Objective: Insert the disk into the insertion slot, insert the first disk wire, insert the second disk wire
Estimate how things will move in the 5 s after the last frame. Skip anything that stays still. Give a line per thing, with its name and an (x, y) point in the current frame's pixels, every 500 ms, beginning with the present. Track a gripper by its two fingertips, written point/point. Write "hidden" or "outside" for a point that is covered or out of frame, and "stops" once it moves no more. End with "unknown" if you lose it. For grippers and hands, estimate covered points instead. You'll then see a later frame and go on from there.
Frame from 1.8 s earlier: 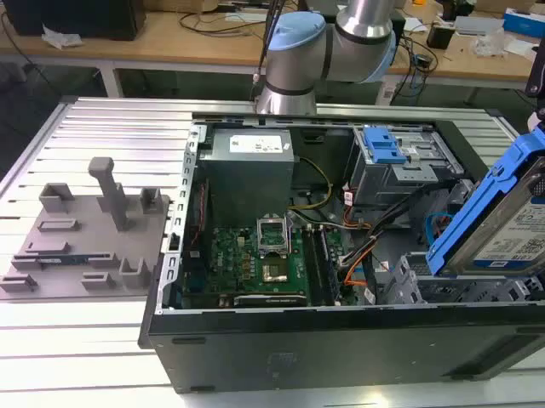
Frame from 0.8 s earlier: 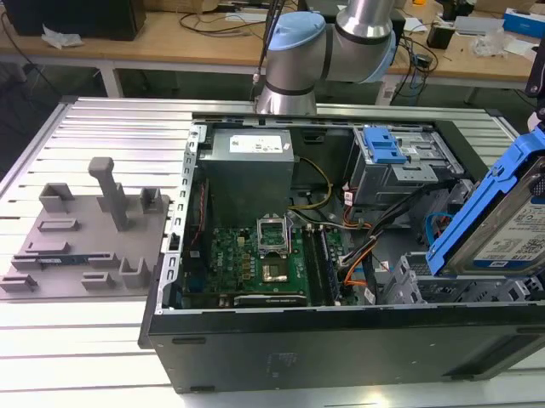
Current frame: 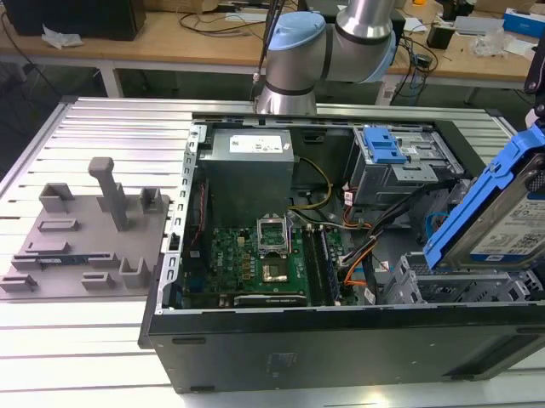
hard disk in blue caddy: (519, 203) (517, 200) (515, 197) (519, 198) (522, 200) (521, 200) (519, 198) (517, 196) (513, 194) (509, 192) (505, 191)
gripper: (524, 161)/(543, 186) (520, 154)/(539, 180) (521, 155)/(539, 180) (523, 156)/(542, 182) (523, 159)/(542, 184) (522, 159)/(541, 185) (520, 159)/(539, 184) (516, 156)/(534, 181) (511, 154)/(529, 179) (505, 153)/(522, 176) (501, 152)/(517, 175)

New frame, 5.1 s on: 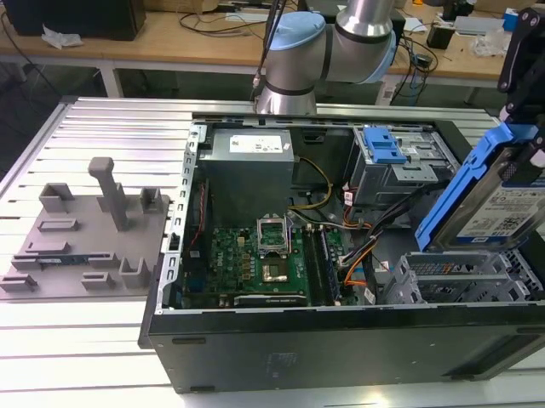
hard disk in blue caddy: (504, 190) (503, 191) (501, 191) (500, 191) (499, 194) (498, 198) (497, 202) (496, 206) (494, 208) (492, 211) (490, 214)
gripper: (500, 152)/(516, 175) (497, 153)/(513, 176) (495, 154)/(511, 177) (495, 154)/(511, 177) (494, 158)/(510, 181) (494, 162)/(510, 185) (493, 166)/(509, 189) (493, 170)/(508, 194) (491, 174)/(506, 197) (488, 177)/(503, 201) (486, 181)/(500, 204)

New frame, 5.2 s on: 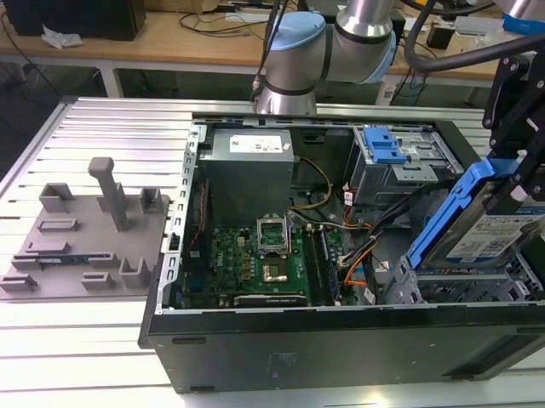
hard disk in blue caddy: (489, 216) (486, 220) (481, 225) (476, 230) (464, 248) (452, 267) (439, 285) stops
gripper: (485, 183)/(499, 206) (483, 186)/(497, 210) (480, 193)/(493, 216) (476, 200)/(488, 224) (471, 209)/(483, 233) (465, 218)/(477, 241) (461, 216)/(477, 249) stops

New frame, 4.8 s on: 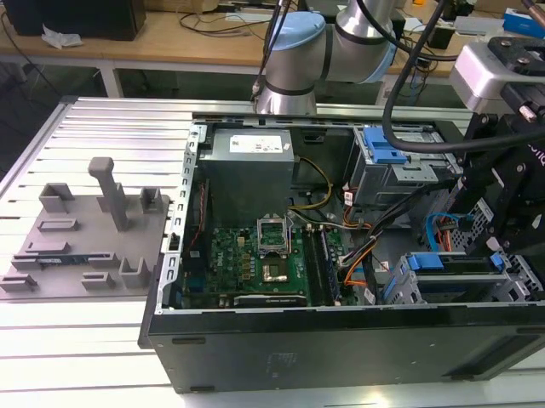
gripper: (460, 212)/(479, 251) (455, 206)/(475, 241) (454, 206)/(477, 235) (456, 213)/(482, 239) (452, 211)/(476, 235) (450, 209)/(462, 221) (440, 194)/(451, 204) (436, 182)/(447, 191) (454, 182)/(466, 189) (463, 184)/(475, 192) (463, 187)/(475, 195)

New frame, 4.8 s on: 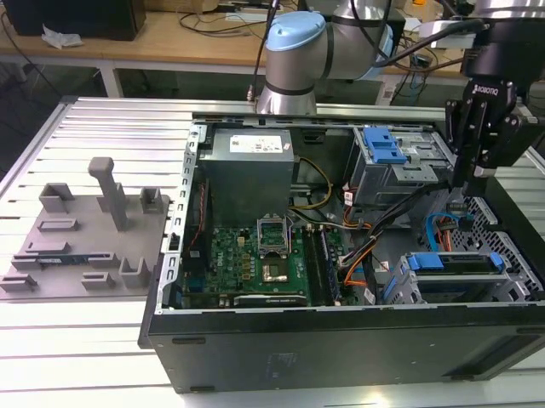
gripper: (463, 186)/(475, 194) (462, 188)/(474, 196) (458, 192)/(469, 200) (457, 195)/(467, 203) (457, 199)/(467, 207) (455, 201)/(465, 209) stops

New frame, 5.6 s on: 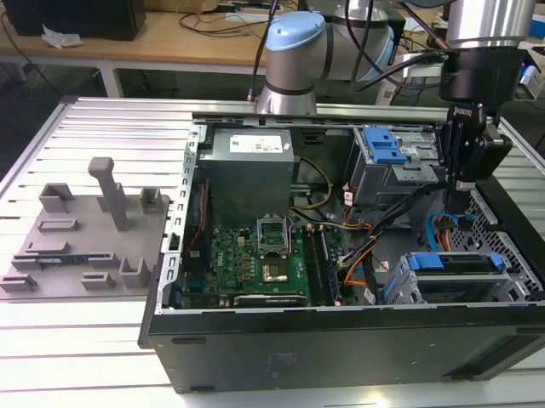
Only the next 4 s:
multicoloured disk power wire with black connector: (445, 225) (446, 223) (447, 223) (450, 225) (453, 227) (456, 229) stops
gripper: (457, 205)/(460, 207) (456, 205)/(459, 208) (461, 198)/(463, 200) (459, 196)/(462, 199) (463, 201)/(466, 204) (472, 213)/(475, 216) (478, 224)/(481, 228) (477, 224)/(479, 228) (474, 219)/(477, 223)

